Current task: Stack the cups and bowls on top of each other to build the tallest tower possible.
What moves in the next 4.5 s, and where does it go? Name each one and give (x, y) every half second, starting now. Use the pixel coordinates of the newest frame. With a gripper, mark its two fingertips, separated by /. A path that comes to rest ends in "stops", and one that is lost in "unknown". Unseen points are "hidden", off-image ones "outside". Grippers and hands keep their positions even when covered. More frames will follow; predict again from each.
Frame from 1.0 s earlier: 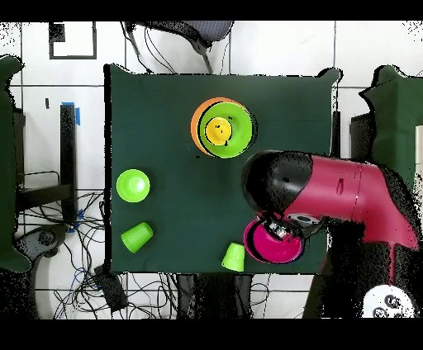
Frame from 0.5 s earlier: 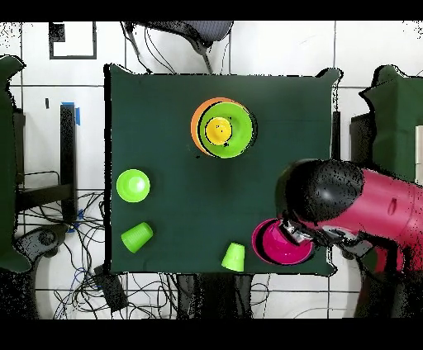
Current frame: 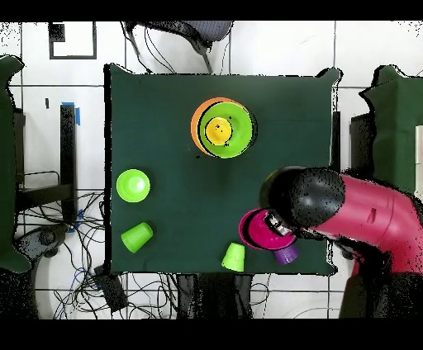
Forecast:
pink bowl: (268, 228) (254, 223) (240, 221) (225, 208) hidden hidden hidden (208, 194) (207, 220) (201, 260)
gripper: (285, 219)/(285, 219) (267, 212)/(267, 212) (254, 210)/(254, 210) (239, 200)/(239, 200) (227, 190)/(227, 190) (224, 185)/(224, 185) (222, 186)/(222, 186) (221, 182)/(221, 182) (222, 205)/(222, 205) (217, 251)/(217, 251)

